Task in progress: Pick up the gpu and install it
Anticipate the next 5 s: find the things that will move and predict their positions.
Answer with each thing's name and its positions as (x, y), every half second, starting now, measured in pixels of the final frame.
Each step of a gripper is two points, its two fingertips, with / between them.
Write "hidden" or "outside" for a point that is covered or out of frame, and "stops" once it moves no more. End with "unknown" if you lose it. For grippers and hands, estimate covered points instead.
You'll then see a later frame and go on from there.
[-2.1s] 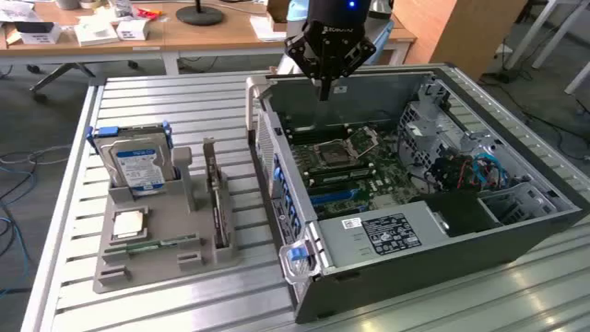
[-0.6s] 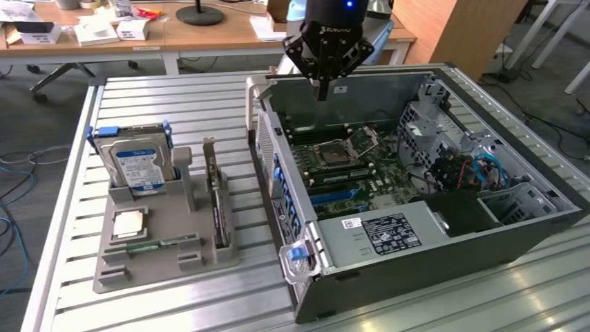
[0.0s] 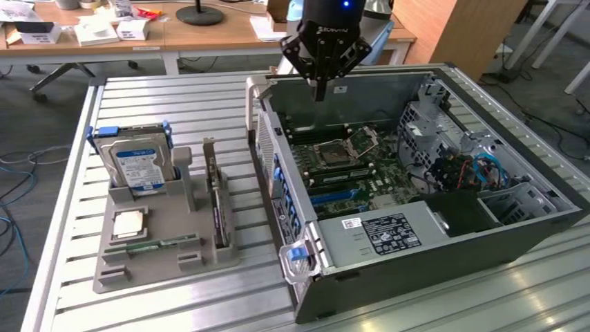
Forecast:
gripper: (317, 98)/(317, 98) (315, 98)/(315, 98) (314, 98)/(314, 98) (312, 99)/(312, 99) (311, 99)/(311, 99) (311, 99)/(310, 99) (310, 99)/(310, 99) (309, 99)/(309, 99) stops

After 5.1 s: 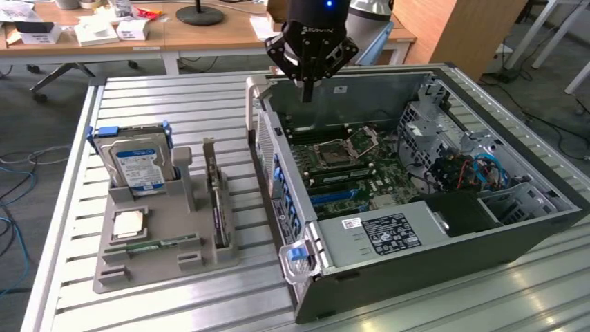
gripper: (304, 99)/(304, 99) (303, 99)/(303, 99) (301, 100)/(301, 100) (299, 100)/(299, 100) (298, 100)/(298, 100) (296, 100)/(296, 100) (295, 100)/(295, 100) stops

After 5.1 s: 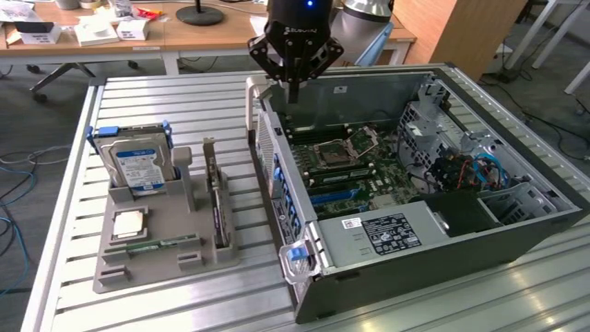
gripper: (291, 101)/(290, 101) (289, 101)/(288, 101) (286, 101)/(285, 101) (281, 102)/(281, 102) (278, 102)/(277, 102) (277, 102)/(277, 102) (277, 102)/(276, 102) (275, 102)/(274, 102) (271, 103)/(271, 103) (267, 103)/(266, 103) (262, 104)/(261, 104)

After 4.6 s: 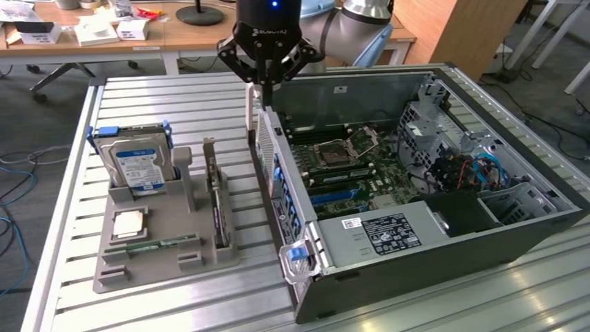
gripper: (266, 103)/(265, 103) (261, 104)/(260, 104) (257, 104)/(256, 104) (253, 105)/(253, 105) (250, 105)/(249, 105) (246, 105)/(246, 105) (243, 106)/(242, 106) (240, 106)/(240, 106) (237, 106)/(237, 106) (234, 106)/(234, 106) (231, 107)/(231, 107)

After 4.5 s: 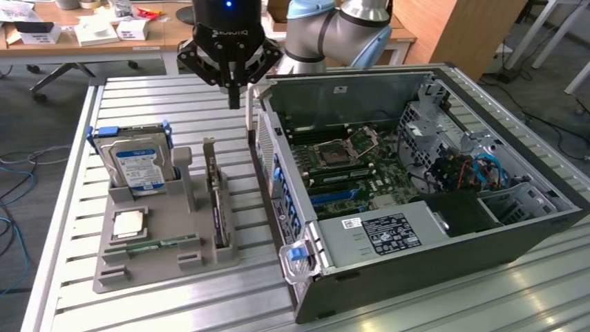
gripper: (234, 106)/(234, 106) (231, 107)/(231, 107) (227, 107)/(226, 107) (223, 108)/(223, 108) (220, 108)/(220, 108) (217, 108)/(217, 108) (215, 108)/(214, 108) (212, 109)/(211, 109) (209, 109)/(208, 109) (206, 109)/(206, 109) (204, 109)/(203, 109)

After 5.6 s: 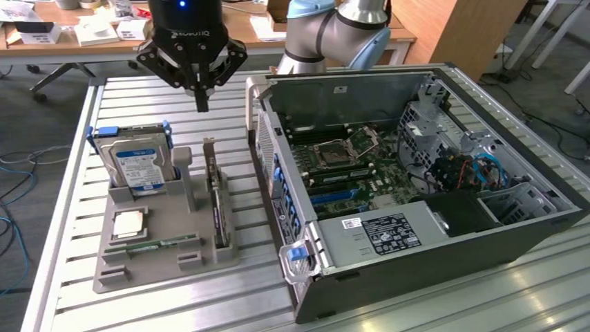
gripper: (203, 110)/(203, 110) (204, 112)/(203, 112) (204, 116)/(204, 116) (204, 118)/(204, 118) (204, 119)/(204, 119) (205, 119)/(204, 119) (205, 119)/(204, 119) (205, 120)/(204, 120) (205, 124)/(205, 124) (206, 128)/(205, 128) (206, 129)/(206, 129)

